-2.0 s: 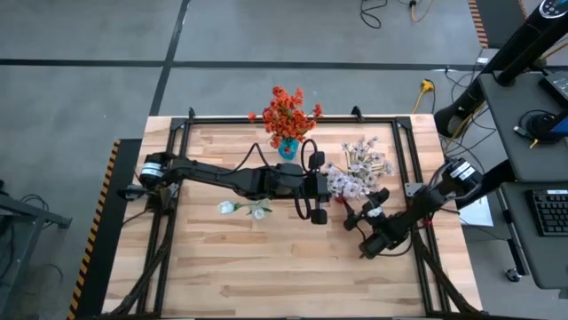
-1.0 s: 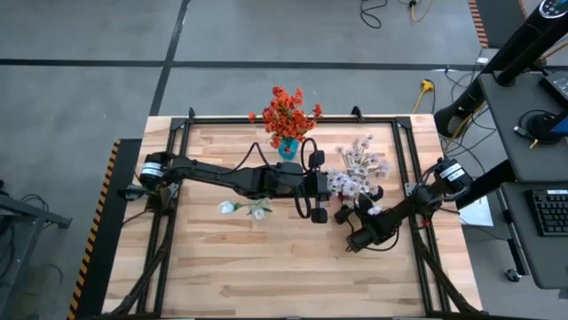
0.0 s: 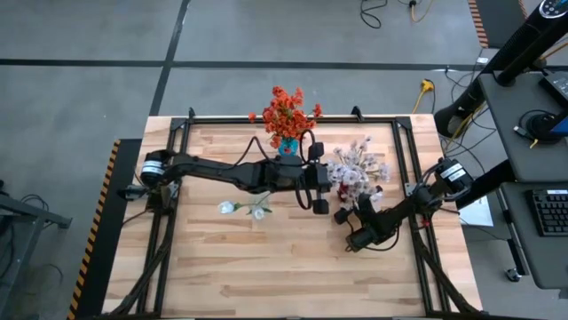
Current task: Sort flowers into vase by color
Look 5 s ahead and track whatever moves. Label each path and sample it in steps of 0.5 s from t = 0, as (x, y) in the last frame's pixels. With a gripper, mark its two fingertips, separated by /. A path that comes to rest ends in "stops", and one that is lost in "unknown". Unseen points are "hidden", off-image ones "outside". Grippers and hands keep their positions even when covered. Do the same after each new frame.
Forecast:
pale lavender flower bouquet: (356, 171) (357, 172) (355, 173) (356, 173) (356, 173) (355, 173) (354, 173) (346, 177) stops
robot's left gripper: (349, 176)/(349, 177) (352, 177)/(352, 177) (351, 178)/(351, 179) (353, 173)/(354, 179) (353, 167)/(354, 182) (346, 165)/(345, 182) (346, 162)/(344, 180) (296, 131)/(298, 151) (246, 162)/(251, 177) (252, 189)/(255, 204) (304, 201)/(303, 215)

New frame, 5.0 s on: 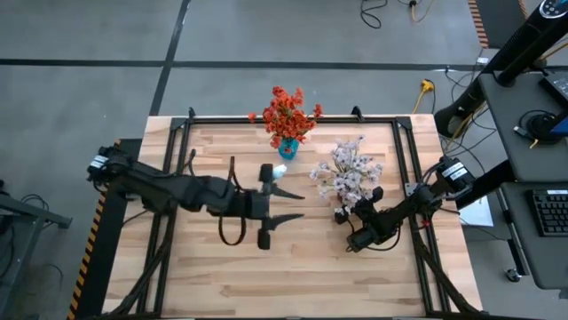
robot's left gripper: (304, 201)/(303, 215) (319, 198)/(319, 212) (320, 187)/(322, 206) (315, 184)/(318, 202) (324, 182)/(326, 200) (331, 179)/(333, 197) (333, 176)/(336, 193) (336, 178)/(338, 192) (337, 178)/(338, 187) (338, 182)/(338, 182) (345, 186)/(345, 186)

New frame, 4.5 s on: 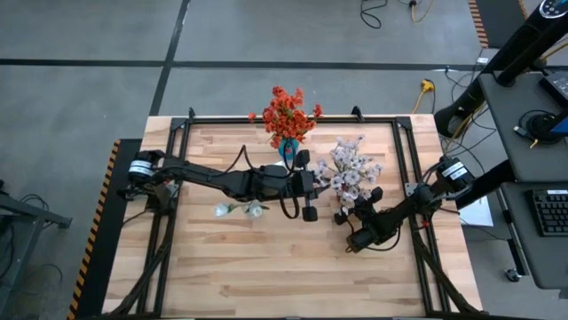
robot's left gripper: (338, 182)/(338, 182) (345, 186)/(345, 186) (348, 188)/(348, 189) (341, 181)/(341, 193) (321, 165)/(322, 180) (282, 164)/(286, 181) (234, 179)/(239, 195) (226, 189)/(231, 205) (228, 180)/(230, 193) (210, 171)/(211, 180) (208, 172)/(210, 179)
robot's right gripper: (338, 191)/(349, 185) (338, 191)/(349, 185) (338, 191)/(349, 185) (337, 192)/(348, 185) (336, 192)/(348, 185) (334, 196)/(349, 187) (336, 205)/(349, 193) (348, 218)/(357, 203) (351, 212)/(357, 192) (343, 208)/(344, 186) (353, 187)/(356, 167)

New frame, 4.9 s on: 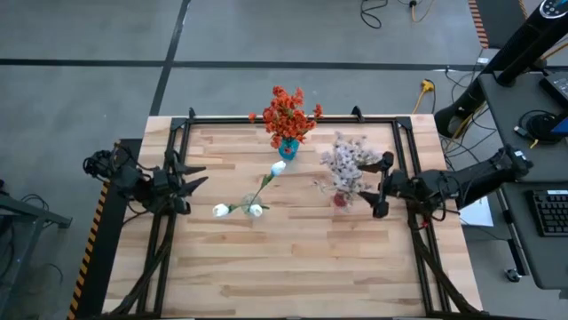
pale lavender flower bouquet: (348, 168) (354, 172) (359, 175) (364, 174) stops
robot's left gripper: (206, 170)/(208, 178) (210, 174)/(212, 182) (216, 184)/(217, 189) stops
robot's right gripper: (350, 189)/(353, 168) (366, 180)/(369, 161) (361, 187)/(364, 169) (365, 178)/(372, 163) stops

